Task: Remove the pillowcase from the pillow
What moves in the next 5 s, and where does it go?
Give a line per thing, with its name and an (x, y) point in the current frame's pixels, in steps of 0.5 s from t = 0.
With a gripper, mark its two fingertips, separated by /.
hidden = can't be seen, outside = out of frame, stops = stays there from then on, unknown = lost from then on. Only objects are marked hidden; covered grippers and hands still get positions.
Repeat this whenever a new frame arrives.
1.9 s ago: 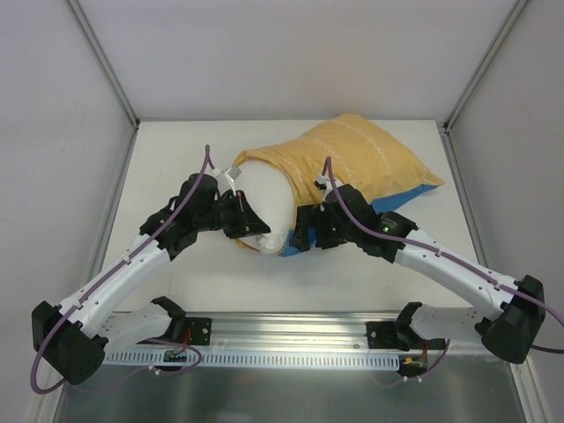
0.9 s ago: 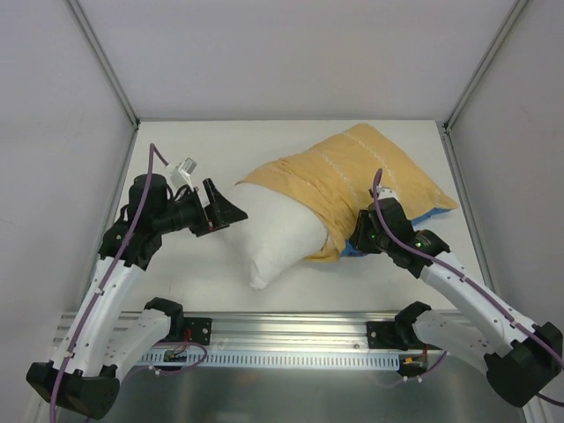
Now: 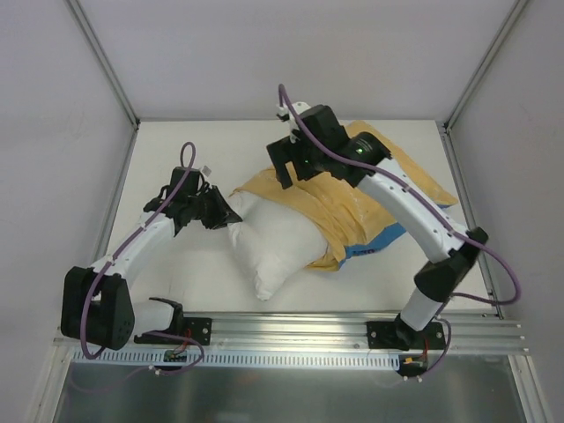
white pillow: (323, 204) (324, 205) (319, 217) (373, 204) (387, 199) (387, 199) (384, 199) (350, 194) (310, 190) stops
yellow and blue pillowcase: (352, 189) (358, 188) (367, 205) (414, 205) (414, 206) (414, 207) (410, 205) (374, 203) (335, 195) (329, 192) (326, 190)
robot's left gripper: (238, 221)/(241, 219) (243, 218)/(244, 218) (242, 219)/(243, 218) (231, 188)/(231, 188) (260, 231)/(286, 230) (281, 229)/(307, 239) (306, 232)/(308, 233) (276, 205)/(278, 205) (244, 204)/(245, 203) stops
robot's right gripper: (280, 178)/(309, 162) (254, 189)/(272, 178) (315, 166)/(315, 166) (358, 147)/(358, 147) (340, 159)/(371, 165) (363, 179)/(396, 184) (383, 217)/(418, 221) (394, 219)/(430, 223) (392, 223)/(428, 225) (407, 212)/(422, 237) (417, 208)/(417, 208)

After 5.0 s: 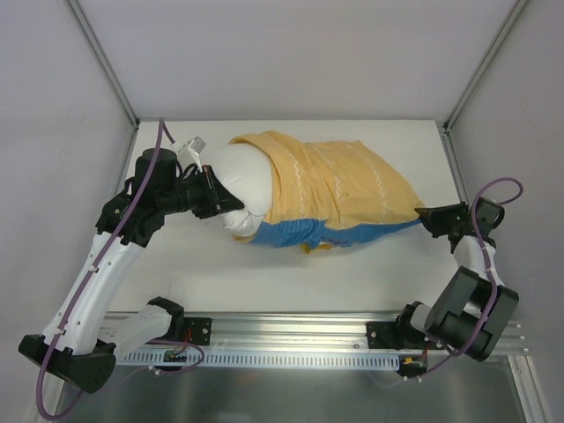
white pillow: (307, 189) (300, 184) (253, 180) (240, 181) (224, 185) (214, 187) (226, 191) (228, 191) stops
yellow and blue pillowcase: (326, 190) (330, 185) (302, 183) (300, 185) (299, 188) (299, 194) (306, 208) (307, 205) (302, 204) (342, 196) (367, 207)
robot's left gripper: (241, 204)/(243, 203) (225, 193)/(227, 193) (167, 159)/(169, 158) (154, 162)/(155, 160) (124, 162)/(124, 160) (112, 162)/(112, 160) (138, 164)/(139, 162) (140, 166)/(141, 165) (140, 166)/(141, 165) (143, 164)/(144, 163) (129, 157)/(130, 155)
robot's right gripper: (417, 208)/(417, 210) (446, 174)/(446, 174) (476, 169)/(476, 169) (476, 179)/(476, 179) (479, 183)/(479, 183) (471, 178)/(472, 181) (370, 173)/(395, 187) (347, 180)/(370, 196) (333, 187)/(333, 187) (438, 168)/(438, 168) (489, 176)/(489, 176)

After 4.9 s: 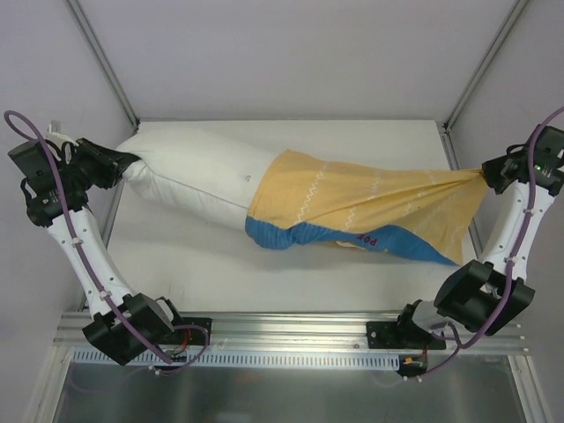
white pillow: (227, 185) (233, 194) (249, 204) (259, 209) (260, 209) (262, 210) (240, 203) (217, 196) (205, 177) (212, 171) (216, 170)
yellow and blue pillowcase: (366, 205) (373, 212) (383, 215) (387, 216) (390, 218) (397, 219) (394, 216) (391, 213) (424, 204) (414, 208) (405, 211)
robot's left gripper: (135, 156)/(135, 154) (116, 165)/(117, 162) (141, 187)/(161, 166) (136, 190)/(164, 172) (255, 191)/(284, 200) (291, 211)/(292, 212) (255, 191)/(256, 190) (226, 185)/(227, 184) (215, 155)/(215, 154) (213, 138)/(235, 126) (225, 151)/(249, 154)
robot's right gripper: (486, 173)/(486, 173) (488, 171)/(488, 171) (421, 169)/(442, 192) (439, 177)/(464, 201) (390, 209)/(416, 227) (345, 220)/(369, 230) (363, 239)/(363, 239) (398, 220)/(398, 220) (463, 132)/(463, 132) (399, 137)/(425, 156) (422, 183)/(459, 196)

